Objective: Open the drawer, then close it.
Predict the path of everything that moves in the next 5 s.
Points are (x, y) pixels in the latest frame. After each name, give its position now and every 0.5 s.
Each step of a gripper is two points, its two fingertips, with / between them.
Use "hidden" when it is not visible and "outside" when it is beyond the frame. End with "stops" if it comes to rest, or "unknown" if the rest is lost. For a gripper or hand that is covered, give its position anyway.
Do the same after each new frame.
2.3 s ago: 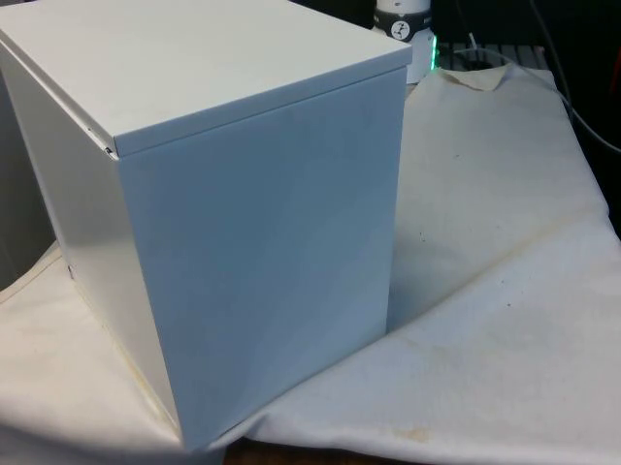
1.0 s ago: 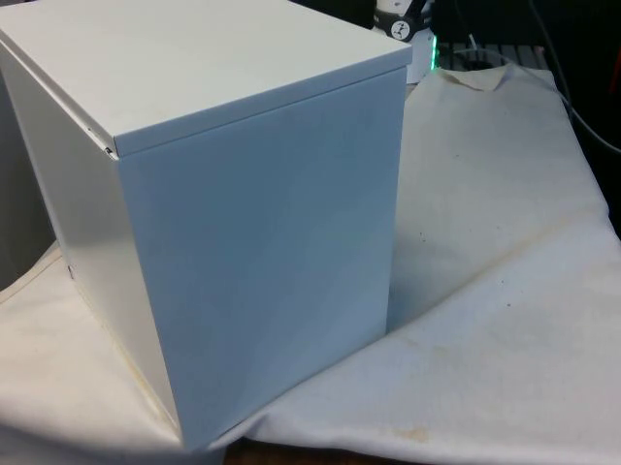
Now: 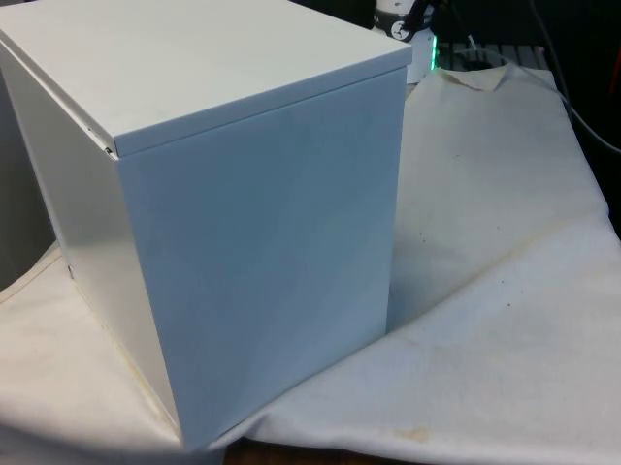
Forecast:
black robot gripper: (404, 29)/(359, 13) (398, 30)/(353, 14) (399, 33)/(354, 16) (390, 37)/(345, 19) (381, 39)/(336, 22) (372, 42)/(326, 24) (364, 46)/(318, 27) (354, 48)/(309, 28) (343, 45)/(306, 28) (333, 41)/(310, 30) (327, 39)/(315, 32)

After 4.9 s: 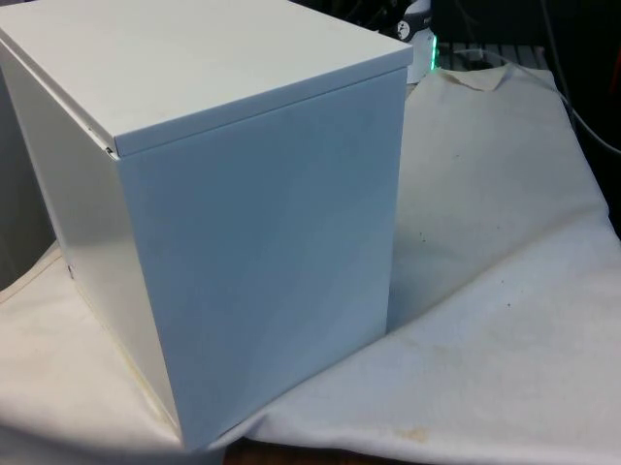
white drawer: hidden hidden hidden hidden (219, 76) (226, 75) (230, 73) (231, 72) (253, 67) (271, 63) (277, 61)
black robot gripper: (328, 39)/(314, 31) (325, 39)/(317, 34) (325, 41)/(318, 36) (330, 39)/(324, 34) (336, 38)/(329, 33) (341, 37)/(334, 32) (345, 35)/(338, 31) (345, 34)/(339, 29) (364, 30)/(357, 25) (378, 25)/(371, 20) (382, 23)/(376, 18)

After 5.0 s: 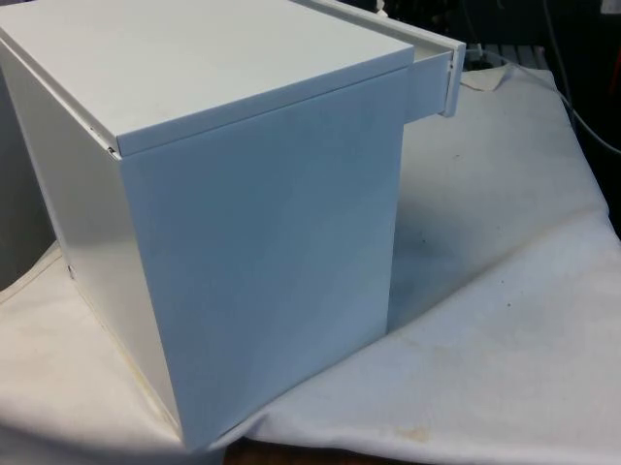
white drawer: (277, 61) (278, 54) (290, 58) (301, 62) (312, 66) (320, 70) stops
black robot gripper: (382, 23)/(376, 18) (382, 17)/(376, 13) (393, 20)/(384, 15) (408, 25)/(399, 20) (422, 30)/(414, 25) (435, 34)/(427, 29) (446, 36)/(432, 24) (463, 50)/(432, 18) (458, 52)/(432, 28) (436, 45)/(427, 39) (432, 51)/(424, 46)

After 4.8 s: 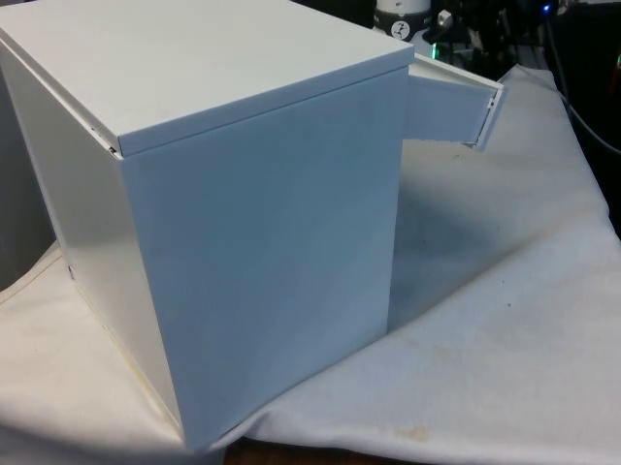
white drawer: (320, 70) (320, 70) (316, 68) (311, 62) (294, 58) (261, 65) (224, 75) hidden hidden hidden hidden
black robot gripper: (432, 42)/(423, 37) (433, 65)/(425, 60) (418, 61)/(410, 57) (404, 48)/(396, 43) (389, 29)/(381, 24) (365, 30)/(357, 25) (337, 35)/(330, 30) (327, 34)/(317, 28) (329, 33)/(307, 21) (338, 34)/(300, 14) outside

